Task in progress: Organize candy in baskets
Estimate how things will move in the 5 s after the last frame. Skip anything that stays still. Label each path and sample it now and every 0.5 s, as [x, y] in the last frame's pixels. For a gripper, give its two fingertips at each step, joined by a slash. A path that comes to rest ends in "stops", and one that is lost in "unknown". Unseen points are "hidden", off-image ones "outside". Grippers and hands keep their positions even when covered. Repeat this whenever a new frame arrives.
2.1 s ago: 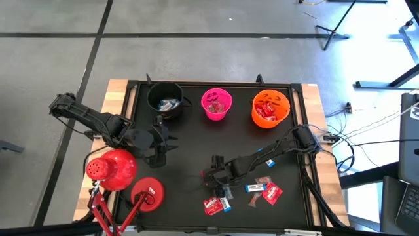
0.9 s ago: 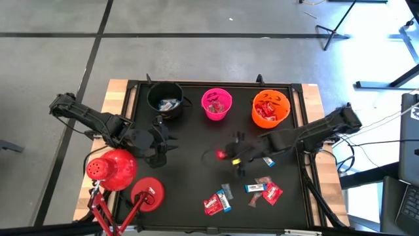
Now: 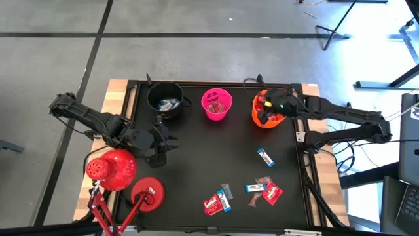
red candy packet: [261, 100] [264, 105] [267, 109] [268, 110] [268, 110] [268, 110] [268, 110] [268, 110] [268, 110] hidden hidden
clear-wrapped reddish candy: [263, 180] [263, 180] [263, 180] [263, 180] [263, 180] [262, 180] [254, 174] [234, 163] [220, 137] [216, 117] [213, 108]
left gripper: [179, 138]/[179, 147] [179, 138]/[179, 147] [179, 139]/[179, 148] [178, 141]/[178, 150] [179, 142]/[179, 151] [179, 143]/[179, 151] [181, 143]/[181, 151] [184, 144]/[184, 151] [186, 142]/[187, 150] [188, 140]/[189, 148] [191, 138]/[191, 146]
right gripper: [261, 101]/[262, 98] [260, 108]/[262, 100] [260, 130]/[262, 121] [259, 170]/[261, 161] [259, 181]/[261, 172] [260, 183]/[261, 178] [254, 176]/[255, 173] [235, 165]/[236, 162] [221, 139]/[222, 137] [216, 120]/[217, 117] [213, 111]/[214, 109]

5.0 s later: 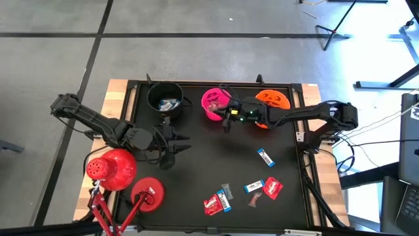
right gripper: [213, 111]/[214, 109] [215, 106]/[216, 103] [214, 101]/[215, 97] [213, 123]/[214, 115] [228, 152]/[229, 142] [244, 164]/[245, 153] [253, 165]/[254, 154] stops

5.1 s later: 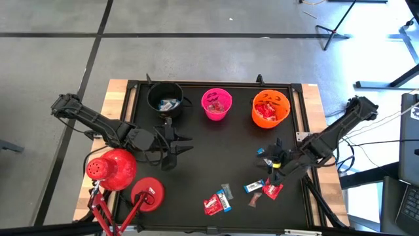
red candy packet: [272, 188] [272, 188] [272, 188] [271, 188] [269, 188] [269, 187] [265, 182] [258, 176] [258, 152] [262, 117] [264, 110]
right gripper: [255, 166]/[256, 155] [248, 184]/[249, 173] [251, 187]/[251, 177] [262, 191]/[263, 180] [267, 190]/[267, 184] [268, 188]/[268, 185] [264, 184]/[265, 180] [258, 178]/[258, 174] [258, 155]/[259, 151] [262, 120]/[263, 117] [263, 113]/[265, 106]

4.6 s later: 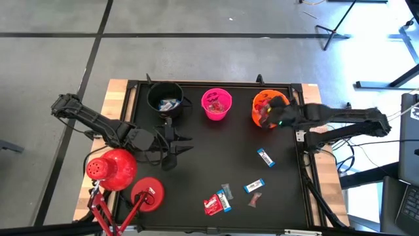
right gripper: [263, 113]/[264, 110] [264, 112]/[266, 105] [265, 115]/[267, 105] [265, 142]/[267, 132] [259, 160]/[261, 151] [253, 178]/[254, 169] [252, 197]/[253, 189] [252, 203]/[252, 195] [252, 203]/[252, 196] [251, 203]/[251, 197] [253, 204]/[253, 199]

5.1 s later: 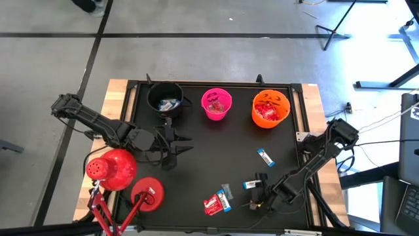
clear-wrapped reddish candy: [254, 202] [253, 200] [248, 194] [229, 163] [219, 118] [218, 109] stops
left gripper: [193, 139]/[194, 147] [193, 139]/[193, 147] [192, 139]/[193, 147] [192, 140]/[193, 148] [192, 143]/[193, 152] [192, 142]/[193, 151] [192, 143]/[192, 151] [191, 141]/[192, 149] [191, 139]/[191, 147] [195, 152]/[195, 161] [204, 174]/[201, 182]
right gripper: [253, 204]/[253, 200] [253, 202]/[253, 199] [248, 196]/[248, 193] [228, 166]/[229, 163] [218, 120]/[219, 117] [217, 111]/[218, 106] [221, 122]/[222, 114] [234, 160]/[234, 151] [234, 172]/[235, 162] [230, 171]/[231, 161] [226, 173]/[227, 163]

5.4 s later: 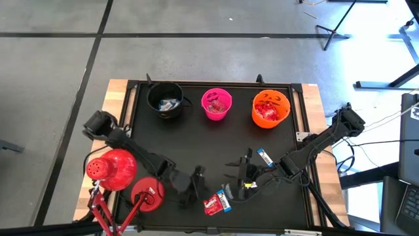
red candy packet: [213, 205] [213, 205] [213, 205] [213, 205] [213, 205] [215, 203] [208, 186] [205, 165] stops
red desk lamp: [122, 187] [122, 187] [122, 187] [122, 187] [122, 187] [122, 187] [118, 178] [111, 168] stops
left gripper: [210, 191]/[206, 200] [212, 197]/[209, 206] [213, 201]/[210, 209] [211, 201]/[208, 210] [211, 201]/[209, 210] [211, 203]/[210, 206] [204, 185]/[204, 188] [202, 166]/[202, 168] [201, 167]/[201, 169] [201, 167]/[201, 170] [204, 166]/[203, 174]
right gripper: [223, 175]/[225, 165] [223, 176]/[224, 166] [223, 177]/[224, 167] [223, 177]/[224, 167] [223, 177]/[224, 167] [223, 177]/[224, 167] [223, 177]/[224, 167] [212, 169]/[213, 160] [207, 171]/[208, 161] [205, 169]/[206, 165] [207, 169]/[207, 167]

